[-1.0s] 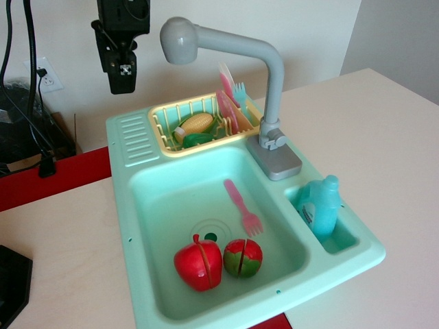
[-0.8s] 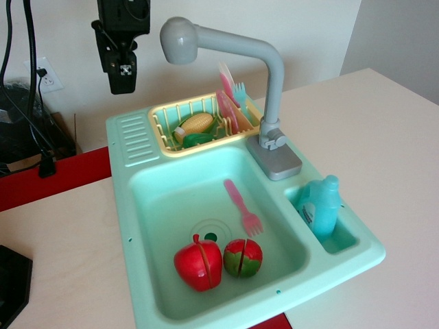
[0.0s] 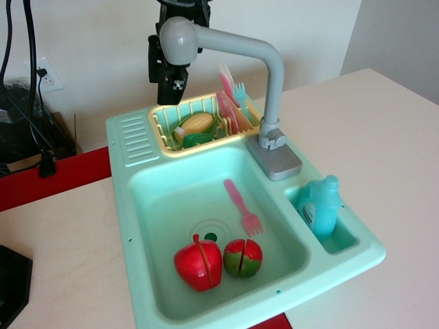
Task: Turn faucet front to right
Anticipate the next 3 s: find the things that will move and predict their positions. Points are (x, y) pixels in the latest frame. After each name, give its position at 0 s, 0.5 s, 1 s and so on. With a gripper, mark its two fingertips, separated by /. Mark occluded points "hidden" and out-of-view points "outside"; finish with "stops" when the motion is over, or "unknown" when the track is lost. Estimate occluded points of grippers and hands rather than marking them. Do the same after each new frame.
gray toy faucet: (239, 60) (252, 72) (261, 82) (256, 76) stops
black robot gripper: (169, 104)/(165, 101) (169, 137)/(165, 134) (178, 152)/(172, 149) (143, 105)/(138, 104) (119, 106)/(115, 104) (97, 120)/(96, 116) (84, 127)/(84, 123)

